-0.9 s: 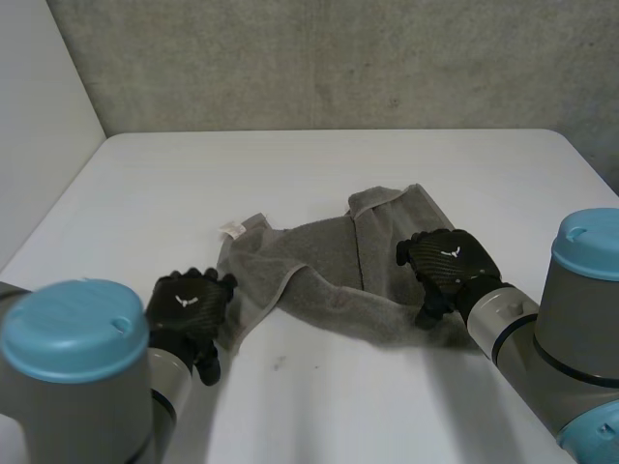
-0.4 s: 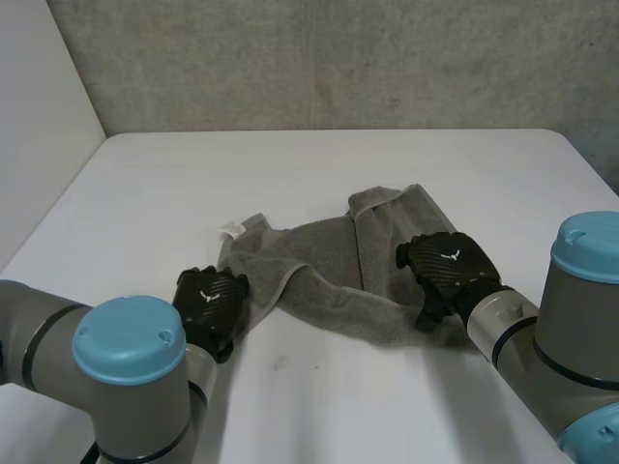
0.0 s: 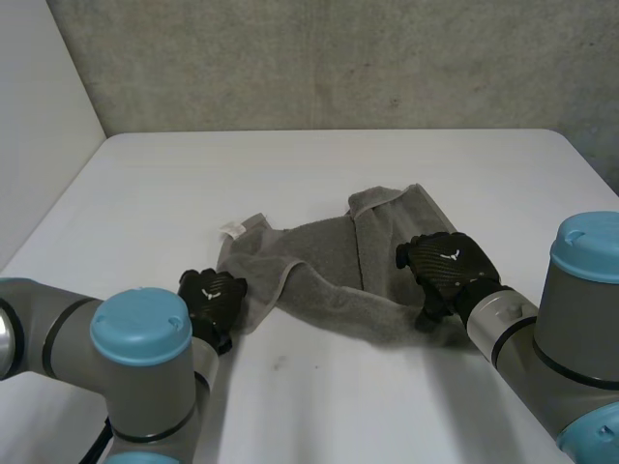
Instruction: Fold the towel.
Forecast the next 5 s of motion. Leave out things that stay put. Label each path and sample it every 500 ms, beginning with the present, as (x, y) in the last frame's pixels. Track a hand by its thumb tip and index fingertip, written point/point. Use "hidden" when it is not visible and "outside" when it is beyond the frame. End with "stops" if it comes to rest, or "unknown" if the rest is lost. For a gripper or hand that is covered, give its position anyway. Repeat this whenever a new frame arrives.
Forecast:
gray towel: (348, 273) (366, 272) (341, 269) (312, 251) (323, 255) (335, 234) (328, 180) (327, 218) (327, 230) (337, 238) (348, 283)
left robot hand: (224, 347)/(242, 287) (191, 230)/(195, 198) (155, 220)/(164, 190) (124, 204)/(134, 171) (119, 205)/(128, 172) (131, 194)/(136, 163) (145, 165)/(144, 136) (137, 201)/(137, 174) (137, 216)/(136, 188) (140, 248)/(141, 219) (139, 322)/(148, 287)
right robot hand: (423, 325)/(400, 263) (481, 289)/(464, 225) (478, 335)/(461, 280) (508, 299)/(495, 266) (531, 243)/(520, 225) (518, 221)/(506, 202) (494, 208)/(481, 180) (479, 278)/(467, 246) (477, 313)/(468, 268) (525, 298)/(513, 265) (590, 326)/(567, 302)

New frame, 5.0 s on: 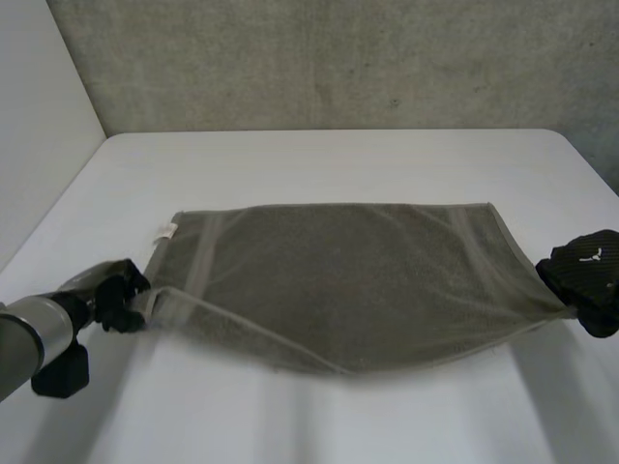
gray towel: (348, 283) (339, 254) (336, 239) (343, 246) (363, 248) (382, 251) (401, 254) (382, 256) (363, 257) (338, 255) (320, 259)
left robot hand: (139, 322)/(148, 287) (153, 255)/(155, 227) (163, 217)/(159, 177) (169, 220)/(158, 141) (173, 239)/(162, 158) (176, 257)/(167, 174) (180, 276)/(172, 190) (219, 280)/(225, 198) (259, 284)/(278, 206) (261, 281)/(280, 196) (246, 261)/(256, 170)
right robot hand: (590, 326)/(567, 302) (527, 248)/(512, 226) (493, 205)/(480, 169) (503, 211)/(482, 138) (495, 200)/(475, 141) (487, 189)/(468, 145) (479, 179)/(461, 148) (465, 226)/(450, 196) (452, 272)/(440, 244) (377, 266)/(354, 230) (323, 255)/(293, 188)

